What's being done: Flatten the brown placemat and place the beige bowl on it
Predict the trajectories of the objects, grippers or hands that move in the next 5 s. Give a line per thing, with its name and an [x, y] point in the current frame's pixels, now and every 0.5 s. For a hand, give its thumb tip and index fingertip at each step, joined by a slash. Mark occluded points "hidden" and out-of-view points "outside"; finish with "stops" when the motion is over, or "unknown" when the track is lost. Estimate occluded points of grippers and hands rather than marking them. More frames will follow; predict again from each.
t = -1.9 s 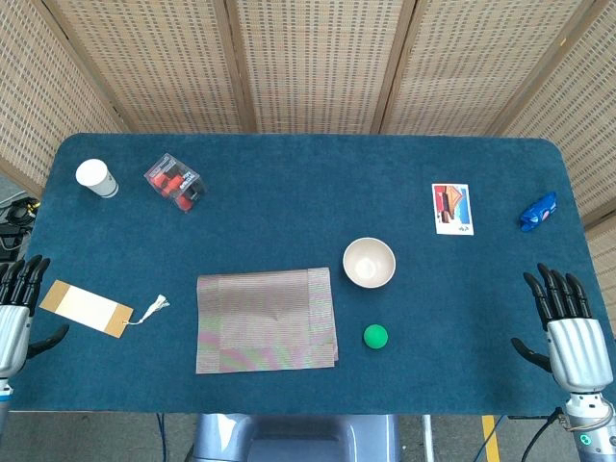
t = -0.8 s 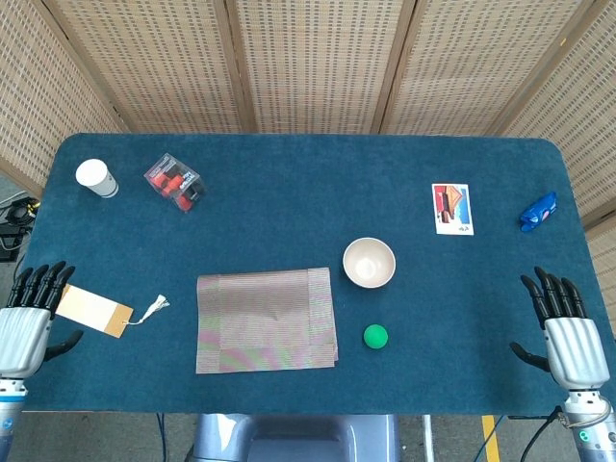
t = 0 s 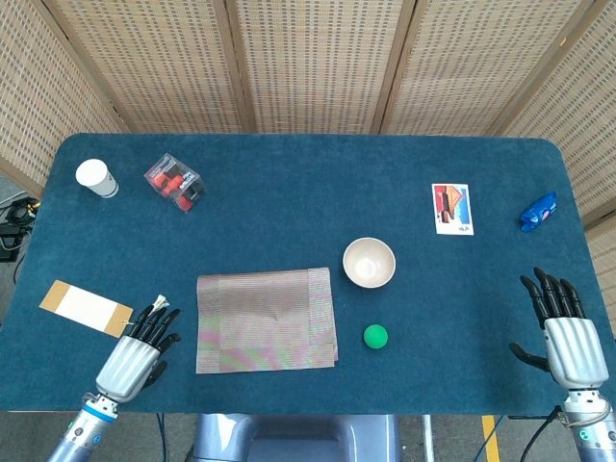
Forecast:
brown placemat: [267, 320] [267, 320] [267, 320] [267, 320] [267, 320] [267, 320] [267, 319] [267, 319] [268, 318] [266, 295] [264, 282]
left robot hand: [165, 364]/[179, 339] [184, 371]/[199, 346] [192, 373]/[208, 352] [197, 371]/[213, 353] [200, 368]/[215, 352] [202, 367]/[214, 356] [204, 360]/[213, 350] [207, 342]/[216, 331] [208, 287]/[216, 275] [202, 227]/[209, 216] [197, 200]/[203, 189]
right robot hand: [511, 345]/[522, 277] [512, 345]/[525, 276] [511, 345]/[525, 276] [512, 344]/[526, 275] [512, 345]/[526, 275] [511, 345]/[526, 276] [512, 345]/[526, 276] [514, 346]/[529, 276] [521, 342]/[539, 272] [524, 335]/[543, 268] [528, 332]/[549, 265]

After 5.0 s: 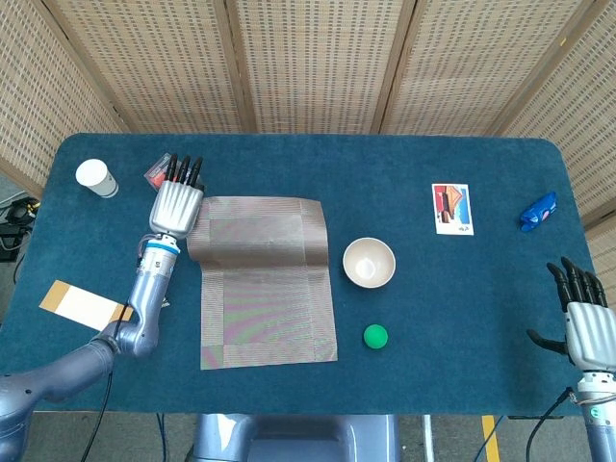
left robot hand: [197, 200]/[203, 189] [199, 191]/[201, 159] [186, 239]/[200, 184] [150, 290]/[158, 230] [107, 326]/[105, 265] [97, 330]/[94, 268] [97, 327]/[92, 265] [96, 324]/[90, 263] stops
right robot hand: [528, 332]/[549, 265] [529, 332]/[550, 265] [526, 334]/[544, 267] [523, 336]/[540, 270] [496, 335]/[499, 282] [448, 320]/[441, 281] [408, 311]/[399, 279] [383, 305]/[374, 277] [377, 298]/[367, 279] [374, 297]/[368, 286] [375, 298]/[370, 290]

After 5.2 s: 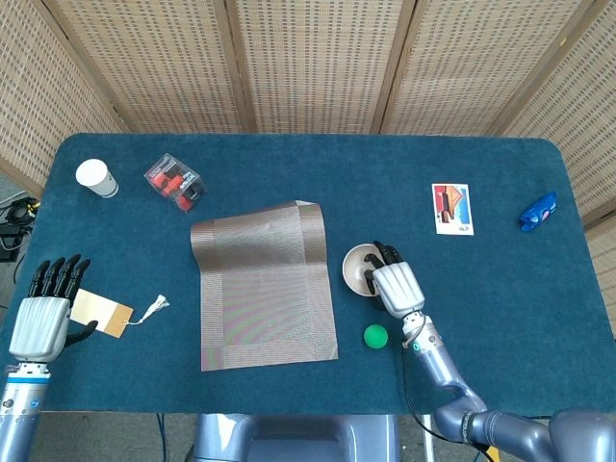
beige bowl: [369, 269] [368, 268] [368, 266] [399, 252] [449, 232] [464, 238] stops
right robot hand: [375, 298]/[372, 292] [374, 297]/[371, 290] [373, 297]/[369, 287] [401, 285]/[398, 275] [448, 266]/[447, 255] [467, 266]/[468, 255] [464, 280]/[462, 255] [432, 314]/[422, 271] [405, 353]/[385, 312] [389, 355]/[369, 316] [387, 350]/[372, 318]

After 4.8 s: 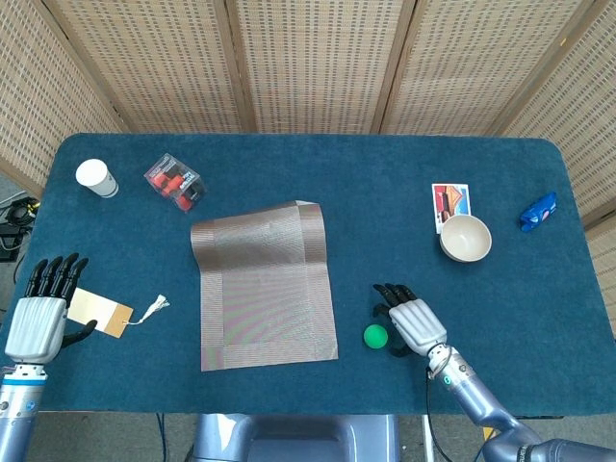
green ball: [375, 336] [376, 337] [379, 335] [408, 300] [456, 272] [477, 273] [472, 278] [465, 276] stops
right robot hand: [390, 348]/[374, 315] [382, 353]/[369, 323] [380, 350]/[371, 322] [408, 316]/[402, 288] [453, 287]/[452, 259] [474, 287]/[475, 259] [474, 296]/[474, 258] [448, 315]/[438, 269] [387, 348]/[361, 300] [357, 358]/[327, 307] [348, 362]/[320, 309]

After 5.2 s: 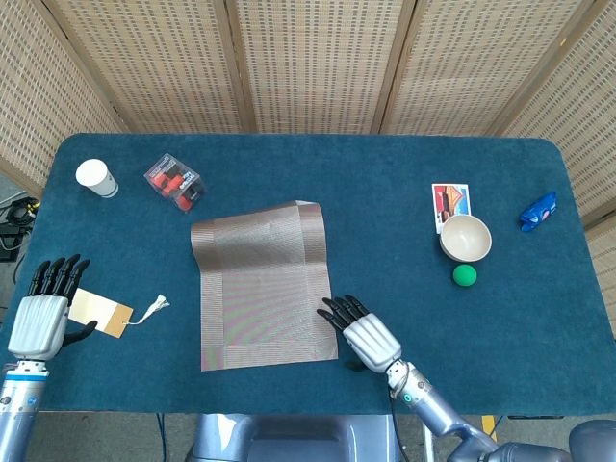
brown placemat: [265, 287] [265, 287] [265, 287] [265, 287] [265, 287] [268, 289] [284, 290] [308, 289] [335, 289] [349, 292] [351, 293]
right robot hand: [346, 364]/[318, 311] [338, 359]/[315, 307] [328, 352]/[312, 312] [323, 351]/[314, 328] [323, 349]/[316, 333] [329, 348]/[322, 336] [356, 335]/[351, 324] [395, 313]/[391, 303] [428, 297]/[424, 289] [447, 287]/[439, 275] [464, 289]/[452, 249]

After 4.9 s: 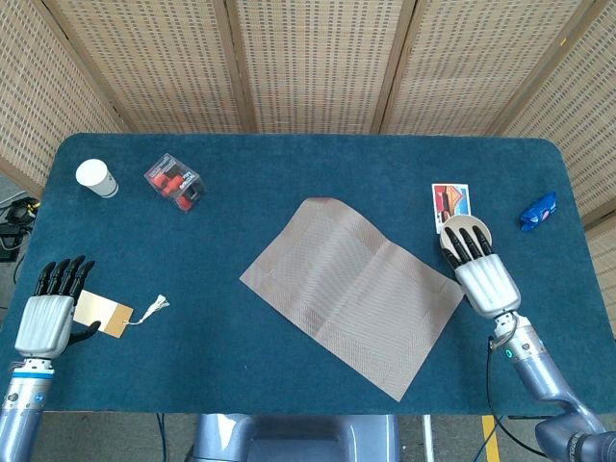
brown placemat: [351, 293] [351, 293] [351, 293] [351, 293] [351, 293] [351, 293] [352, 293] [355, 295] [355, 299] [350, 303] [343, 309]
left robot hand: [99, 322]/[93, 262] [110, 315]/[107, 255] [149, 290]/[159, 232] [204, 277]/[226, 230] [227, 275]/[250, 237] [243, 277]/[263, 242] [257, 275]/[273, 249] [264, 273]/[276, 258] [263, 276]/[271, 265] [259, 288]/[267, 278] [252, 311]/[260, 301]
right robot hand: [459, 286]/[444, 251] [484, 302]/[483, 244] [508, 321]/[520, 259] [514, 318]/[530, 255] [517, 315]/[534, 252] [519, 313]/[537, 251] [517, 313]/[534, 252] [514, 314]/[530, 254] [512, 316]/[527, 255] [510, 318]/[523, 257] [507, 320]/[519, 260]

